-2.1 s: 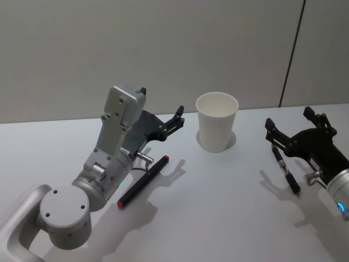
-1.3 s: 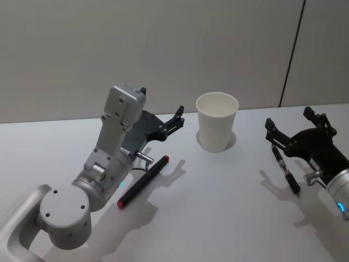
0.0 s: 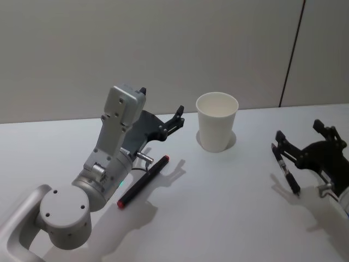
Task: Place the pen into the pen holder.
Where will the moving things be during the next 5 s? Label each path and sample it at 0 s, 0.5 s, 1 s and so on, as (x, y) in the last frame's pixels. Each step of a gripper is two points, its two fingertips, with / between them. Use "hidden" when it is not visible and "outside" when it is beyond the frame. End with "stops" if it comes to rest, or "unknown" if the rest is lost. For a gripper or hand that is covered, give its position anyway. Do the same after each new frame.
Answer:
robot's right gripper: (280, 135)/(316, 124) (296, 145)/(334, 137) (296, 144)/(334, 138) (287, 150)/(324, 143) (281, 158)/(318, 152) (276, 164)/(312, 157) (270, 162)/(305, 153) (264, 158)/(299, 150) (264, 159)/(298, 154) stops

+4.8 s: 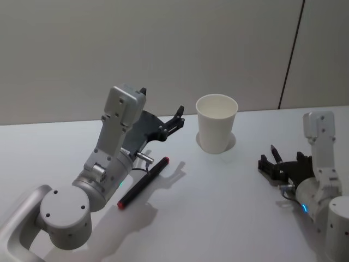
black ballpoint pen: (286, 169) (286, 169) (286, 169) (286, 169) (286, 169) (286, 169) (285, 169) (282, 168) (281, 159) (277, 134) (273, 100)
robot's right gripper: (263, 160)/(297, 156) (262, 159)/(296, 155) (261, 161)/(295, 157) (261, 161)/(295, 158) (264, 160)/(292, 157) (267, 159)/(288, 157) (271, 159)/(285, 158) (276, 159)/(282, 159) (275, 151)/(281, 151) (273, 128)/(278, 127) (271, 97)/(276, 96)

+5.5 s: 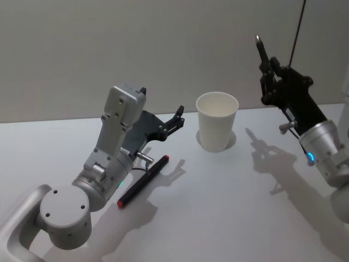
black ballpoint pen: (269, 67) (251, 43) (233, 37) (222, 46) (215, 57) (210, 67) (208, 94) (212, 107) stops
robot's right gripper: (265, 63)/(270, 61) (248, 31)/(254, 28) (227, 32)/(232, 29) (215, 43)/(220, 40) (210, 52)/(214, 49) (204, 64)/(208, 61) (199, 72)/(206, 67) (192, 78)/(211, 63) (198, 79)/(227, 58) (226, 82)/(258, 65) (239, 88)/(273, 73)

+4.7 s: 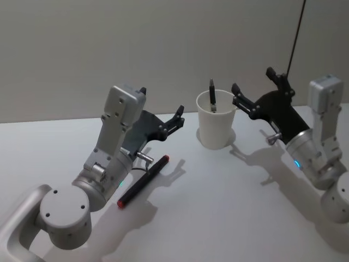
robot's left gripper: (145, 92)/(180, 110) (145, 92)/(180, 110) (145, 92)/(180, 110) (145, 92)/(180, 110) (145, 92)/(180, 110) (146, 94)/(181, 112) (146, 107)/(179, 127) (139, 129)/(171, 148) (133, 152)/(163, 172) (129, 170)/(158, 188) (125, 175)/(153, 192)
robot's right gripper: (235, 86)/(269, 71) (244, 91)/(278, 76) (258, 102)/(294, 89) (266, 116)/(303, 104) (268, 121)/(305, 110) stops

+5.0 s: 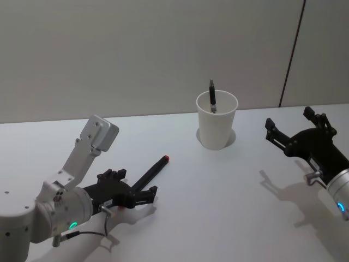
black marker with red ends: (143, 182) (143, 182) (143, 182) (143, 182) (143, 182) (143, 182) (143, 180) (137, 163) (133, 129) (145, 107) (169, 99)
robot's left gripper: (125, 175)/(153, 192) (125, 176)/(153, 193) (127, 178)/(155, 195) (126, 178)/(155, 195) (128, 179)/(152, 192) (135, 183)/(145, 189) (137, 185)/(142, 188) (132, 166)/(138, 169) (126, 134)/(132, 136) (139, 110)/(145, 112) (166, 104)/(172, 107)

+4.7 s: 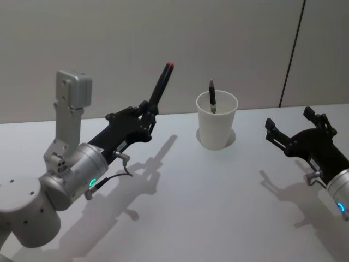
black marker with red ends: (154, 101) (179, 97) (198, 97) (211, 97) (220, 100) (224, 102) stops
robot's left gripper: (149, 107)/(156, 109) (176, 103)/(183, 106) (192, 102)/(198, 105) (203, 103)/(209, 107) (212, 107)/(218, 112) (215, 109)/(221, 114) stops
robot's right gripper: (268, 121)/(305, 109) (268, 121)/(305, 109) (268, 121)/(305, 109) (268, 121)/(305, 109) (268, 121)/(305, 109) (267, 121)/(304, 109) (266, 119)/(301, 110) (267, 113)/(296, 109) (269, 103)/(290, 108) (267, 95)/(278, 109) (252, 88)/(254, 109)

